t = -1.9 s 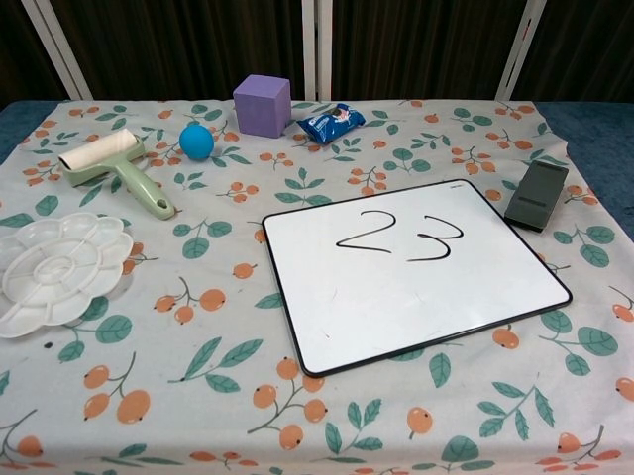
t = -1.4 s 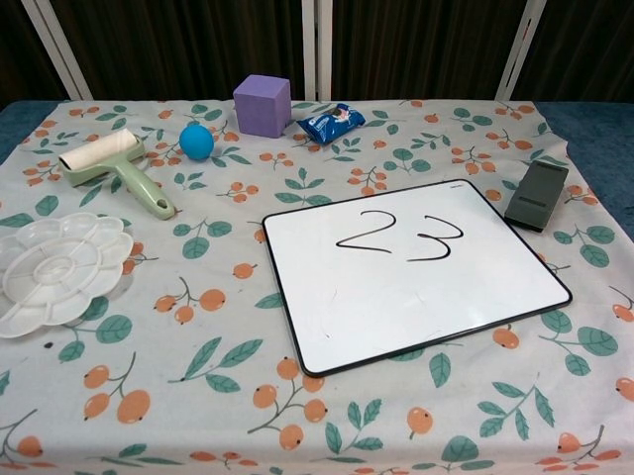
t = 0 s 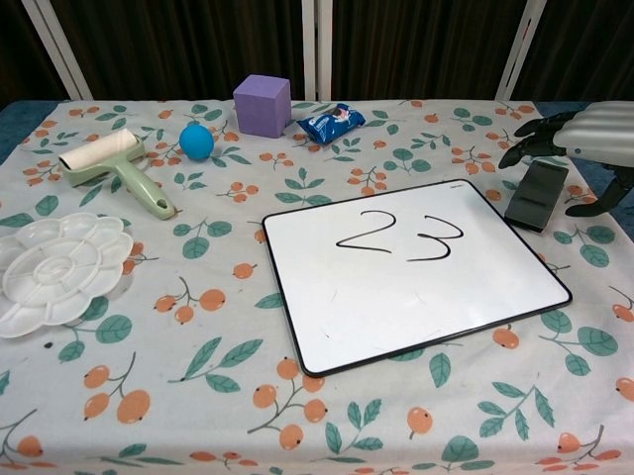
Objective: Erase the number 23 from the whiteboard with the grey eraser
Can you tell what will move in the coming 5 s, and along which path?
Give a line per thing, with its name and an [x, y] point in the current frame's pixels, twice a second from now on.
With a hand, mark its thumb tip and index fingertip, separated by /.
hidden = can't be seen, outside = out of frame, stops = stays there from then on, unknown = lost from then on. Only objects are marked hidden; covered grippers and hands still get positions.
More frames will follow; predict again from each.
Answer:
grey eraser: [537, 196] [538, 197] [541, 200] [542, 200] [541, 195] [524, 180] [491, 204] [462, 249] [445, 252] [381, 235] [328, 219]
five-fingered robot hand: [567, 212]/[500, 165] [557, 216]/[513, 189] [556, 217]/[516, 193] [557, 217]/[518, 194] [554, 213]/[516, 190] [538, 200]/[499, 174] [509, 225]/[466, 199] [482, 269]/[434, 245] [460, 272]/[417, 250] [393, 253]/[354, 231] [339, 236]/[302, 212]

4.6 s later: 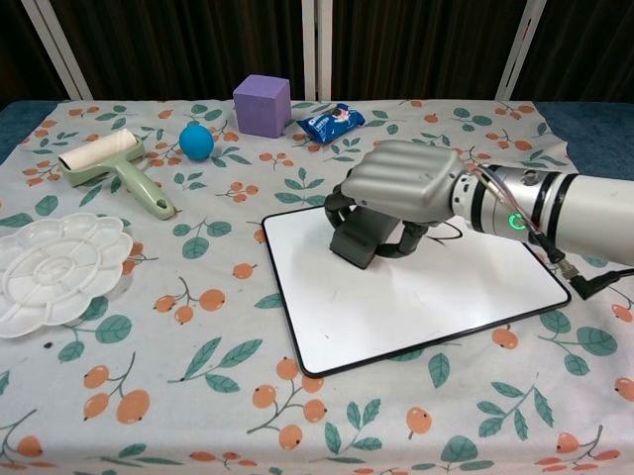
grey eraser: [367, 231] [319, 216] [391, 208] [478, 243] [480, 240] [419, 215] [368, 195] [378, 198] [457, 225] [510, 214] [558, 154]
five-fingered robot hand: [377, 249]/[339, 227] [330, 233]/[293, 208] [401, 226]/[366, 201] [487, 264]/[445, 240] [487, 261]/[446, 237] [425, 235]/[390, 208] [374, 213]/[343, 186] [383, 217]/[351, 189] [463, 246]/[425, 219] [515, 237]/[473, 208] [560, 177]/[524, 144]

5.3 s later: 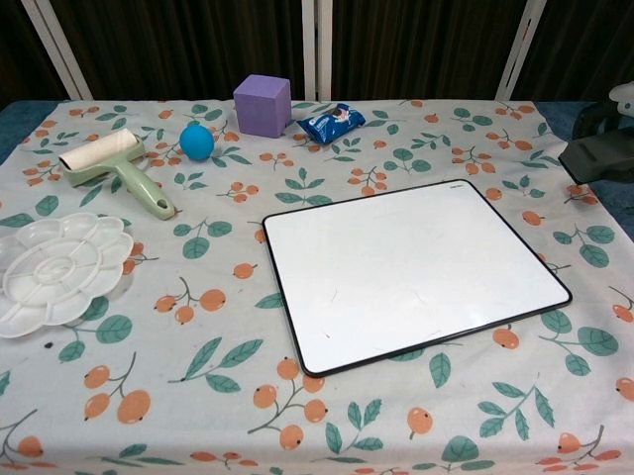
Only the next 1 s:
grey eraser: [606, 155] [586, 183] [581, 190]
five-fingered robot hand: [608, 176]/[579, 141] [586, 202]/[552, 164] outside

